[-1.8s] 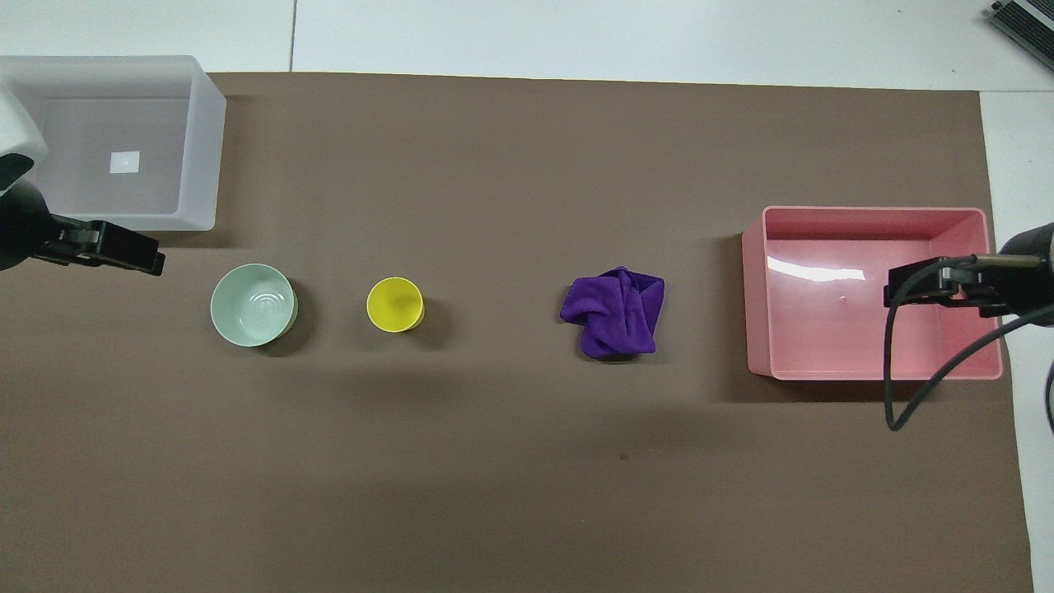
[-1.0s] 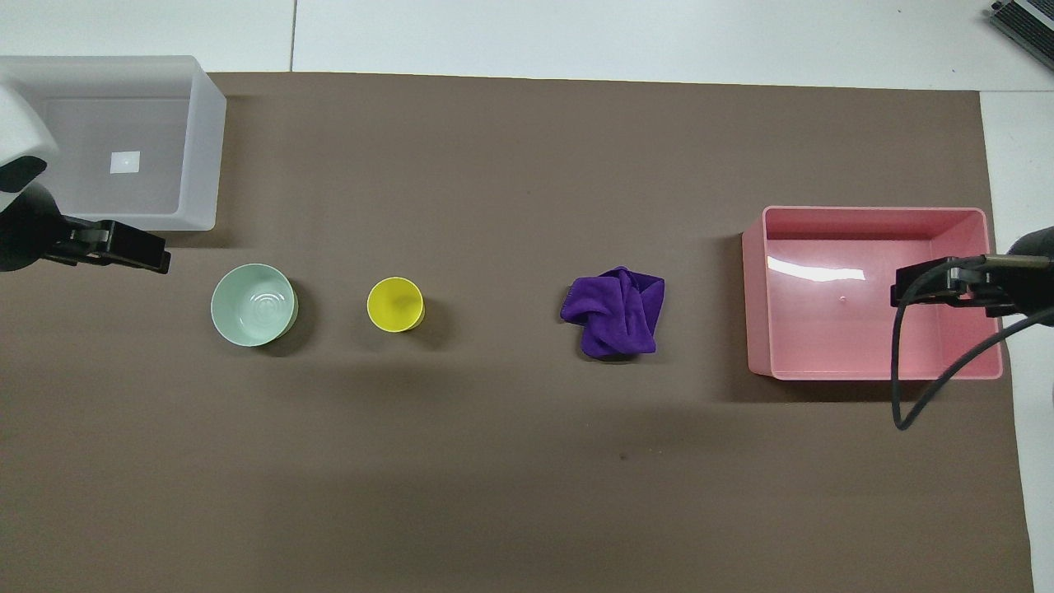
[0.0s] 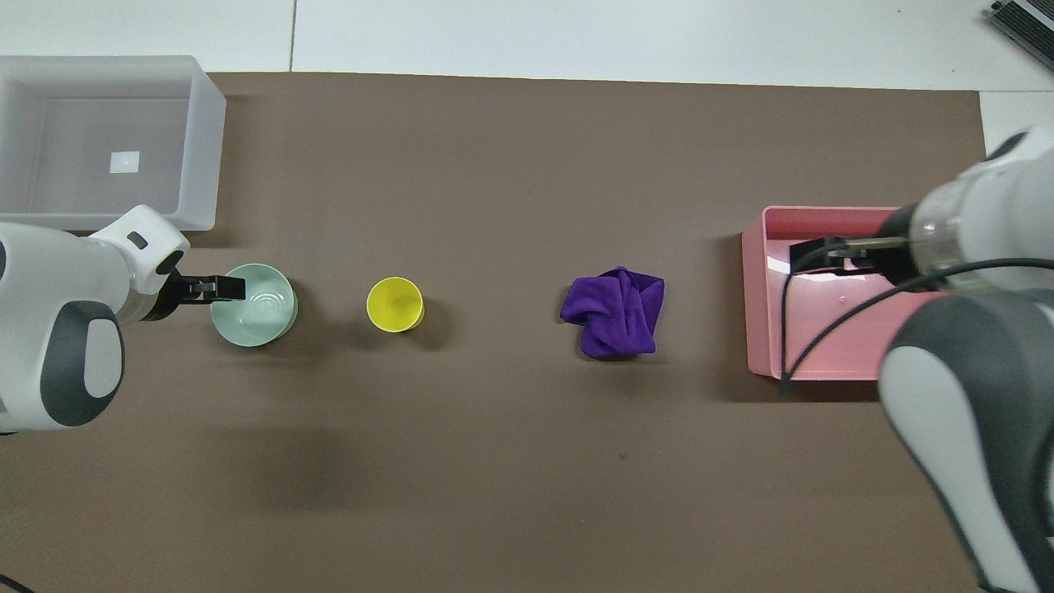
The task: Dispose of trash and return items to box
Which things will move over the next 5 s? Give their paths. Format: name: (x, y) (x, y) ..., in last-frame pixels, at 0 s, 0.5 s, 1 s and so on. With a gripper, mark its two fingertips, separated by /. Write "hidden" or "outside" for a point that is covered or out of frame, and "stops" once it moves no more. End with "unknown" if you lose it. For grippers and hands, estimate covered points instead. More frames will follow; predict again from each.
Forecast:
pale green bowl: (254, 305) (254, 305) (244, 287) (207, 244) (141, 168) (118, 117) (138, 135) (148, 151) (148, 155) hidden (148, 155)
crumpled purple cloth: (614, 313) (614, 313) (620, 314) (633, 309) (716, 284) (860, 265) (860, 292) (848, 308) stops
robot's left gripper: (236, 290)/(174, 295) (245, 296)/(191, 301) (224, 299)/(220, 299) (170, 246)/(167, 246) (87, 171)/(85, 172) (76, 120)/(74, 121) (93, 138)/(91, 138) (118, 149)/(101, 151) (136, 136)/(66, 140) (283, 217)/(215, 215) (360, 278)/(299, 269)
robot's right gripper: (863, 265)/(783, 265) (660, 282)/(600, 287) (639, 302)/(584, 309) (632, 313)/(619, 314) (701, 274)/(695, 274) (871, 264)/(864, 264) (856, 296)/(850, 296) (883, 292)/(837, 293) (879, 277)/(808, 269) (999, 285)/(908, 271) (1021, 298)/(928, 283)

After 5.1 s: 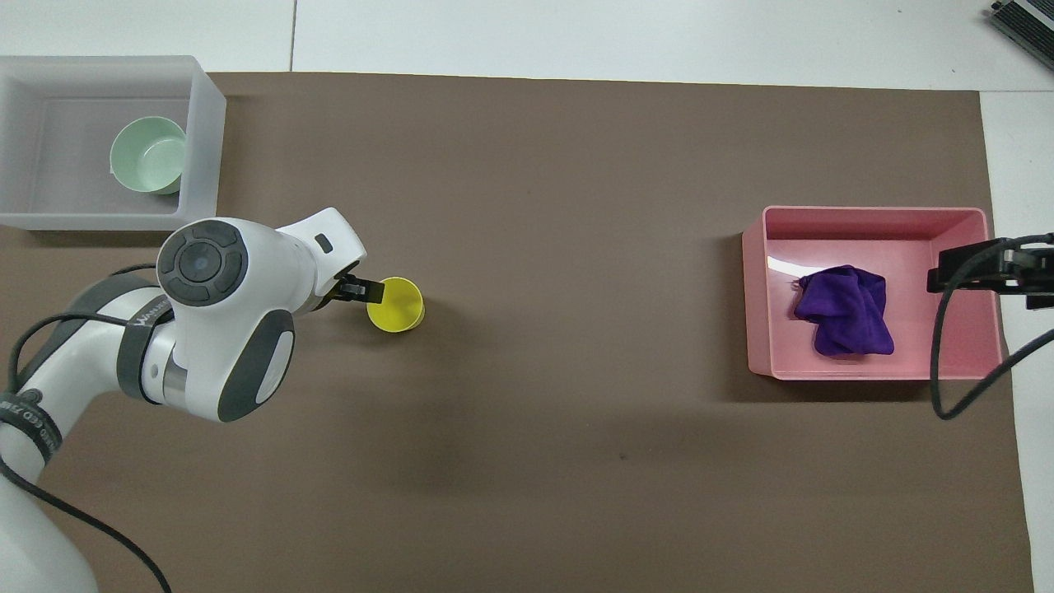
yellow cup: (395, 305) (395, 305) (395, 305) (389, 282) (275, 176) (136, 122) (119, 111) (143, 139) (146, 147) stops
robot's left gripper: (366, 289)/(306, 279) (378, 292)/(316, 283) (397, 303)/(352, 301) (369, 282)/(367, 282) (252, 179)/(249, 180) (100, 123)/(98, 123) (81, 109)/(79, 109) (115, 140)/(113, 141) (131, 137)/(95, 142) (169, 157)/(101, 152) (228, 227)/(157, 212)

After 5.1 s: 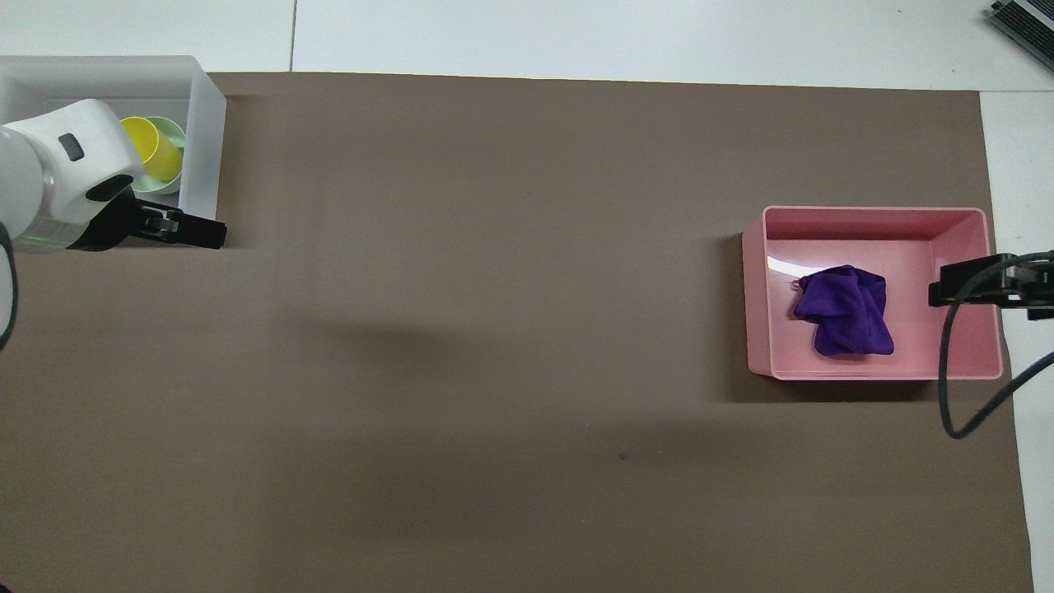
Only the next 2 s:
robot's left gripper: (219, 232)/(145, 216) (153, 240)/(66, 221) (141, 251)/(53, 232) (142, 253)/(54, 243) (134, 253)/(43, 243)

